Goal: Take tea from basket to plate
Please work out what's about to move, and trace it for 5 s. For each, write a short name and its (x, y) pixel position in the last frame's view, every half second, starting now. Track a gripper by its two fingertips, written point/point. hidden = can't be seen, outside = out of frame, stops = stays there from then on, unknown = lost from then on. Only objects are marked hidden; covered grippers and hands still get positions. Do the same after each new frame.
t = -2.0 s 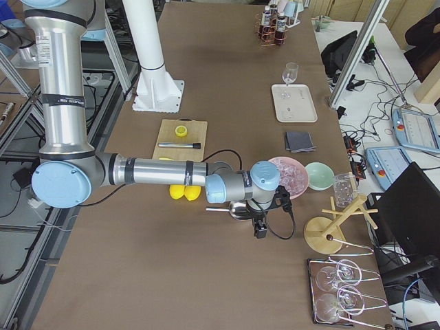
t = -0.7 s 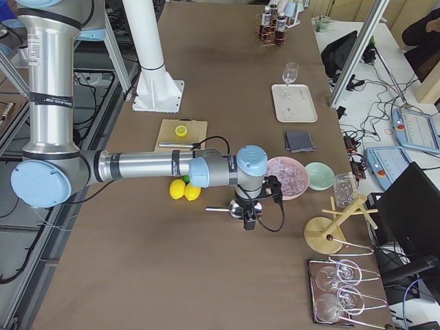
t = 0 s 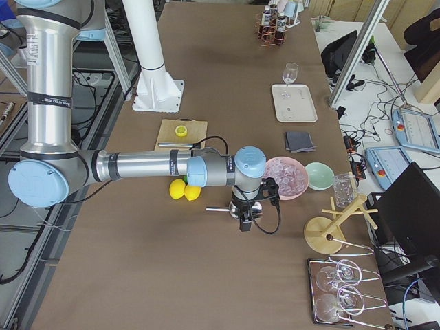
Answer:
robot's right gripper: (238, 205)/(243, 228) (238, 205)/(242, 228) (238, 204)/(243, 227) (239, 204)/(244, 227) (239, 204)/(244, 227) (242, 198)/(247, 220) (247, 187)/(254, 209) (248, 188)/(255, 209) (245, 191)/(251, 213) stops

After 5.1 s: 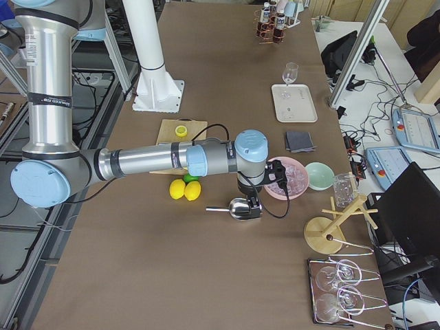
tea bottle with white cap: (279, 27) (275, 36) (272, 44) (265, 55) (256, 68) (250, 80) (249, 86) hidden hidden hidden hidden
copper wire basket: (270, 26) (266, 34) (262, 43) (255, 52) (245, 65) (239, 76) (238, 82) stops
tea bottle with white cap: (263, 21) (259, 29) (255, 38) (247, 46) (238, 58) (232, 70) (230, 76) stops
tea bottle with white cap: (272, 16) (269, 23) (267, 31) (261, 39) (252, 51) (246, 62) (245, 68) stops
robot's left gripper: outside outside (270, 1)/(267, 1) (262, 13)/(258, 14) (254, 24)/(249, 25) (245, 38)/(240, 39) (241, 44)/(236, 45) (233, 53)/(229, 53) (233, 52)/(229, 53) (236, 49)/(232, 50) (237, 48)/(233, 48)
robot's right gripper: (247, 190)/(253, 213) (254, 181)/(262, 203) (262, 159)/(275, 180) (279, 129)/(296, 147) (280, 108)/(298, 124) (273, 93)/(291, 108) (263, 95)/(282, 107) (259, 99)/(277, 109) (253, 83)/(271, 90) (240, 73)/(258, 76) (232, 70)/(251, 72)

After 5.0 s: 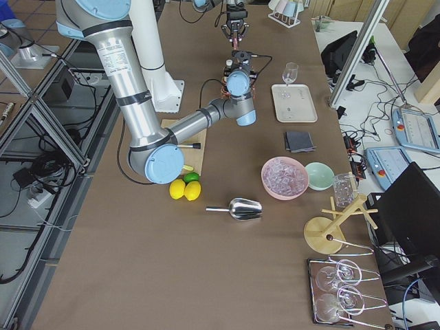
tea bottle with white cap: hidden (247, 91) (247, 91) (247, 90) (247, 90) (247, 90) (248, 90) (248, 87) (248, 78) (255, 73) (266, 71)
robot's right gripper: (232, 70)/(251, 72) (232, 69)/(250, 70) (236, 71)/(253, 70) (235, 71)/(252, 70) (234, 72)/(251, 72) (236, 72)/(249, 72) (240, 71)/(246, 71) (241, 67)/(247, 68) (245, 59)/(251, 59) (243, 46)/(249, 46) (253, 38)/(260, 38)

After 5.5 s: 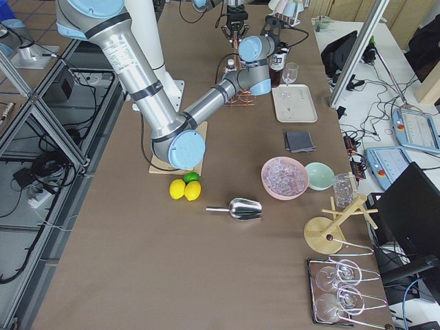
tea bottle with white cap: (277, 69) (283, 73) (289, 77) (293, 84) (297, 90) (301, 94) (300, 95) stops
copper wire basket: (239, 85) (240, 80) (241, 74) (246, 63) (252, 51) (257, 36) (258, 29) (260, 23) (262, 23) (264, 24) (264, 26)
tea bottle with white cap: (231, 78) (232, 73) (233, 68) (239, 57) (245, 45) (248, 31) (250, 24) (251, 18) (254, 17) (258, 19) (257, 21)
tea bottle with white cap: hidden hidden (246, 60) (251, 50) (258, 39) (258, 23) (259, 17) (260, 13) (265, 14) (269, 17) (269, 19)
robot's left gripper: (237, 49)/(232, 49) (238, 46)/(234, 46) (245, 37)/(241, 38) (251, 28)/(247, 29) (259, 12)/(255, 13) outside outside outside outside outside outside
robot's right gripper: (280, 42)/(286, 45) (294, 49)/(299, 53) (297, 55)/(301, 59) (300, 66)/(304, 70) (304, 70)/(308, 74) (309, 74)/(313, 77) (306, 77)/(310, 81) (305, 76)/(309, 80) (304, 77)/(309, 82) (302, 73)/(313, 83) (303, 73)/(315, 82)

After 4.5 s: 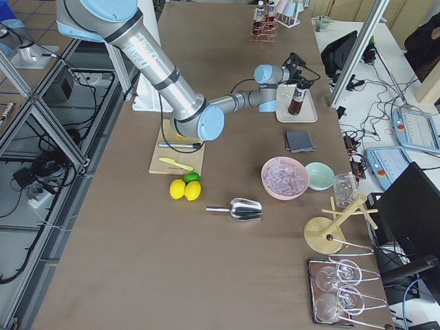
robot's right gripper: (302, 73)/(312, 83) (303, 72)/(315, 81) (301, 88)/(314, 97) (288, 112)/(302, 120) (263, 124)/(272, 137) (247, 157)/(250, 174) (242, 195)/(242, 219) (241, 201)/(241, 225) (245, 204)/(243, 227) (242, 207)/(238, 230) (242, 206)/(239, 229)

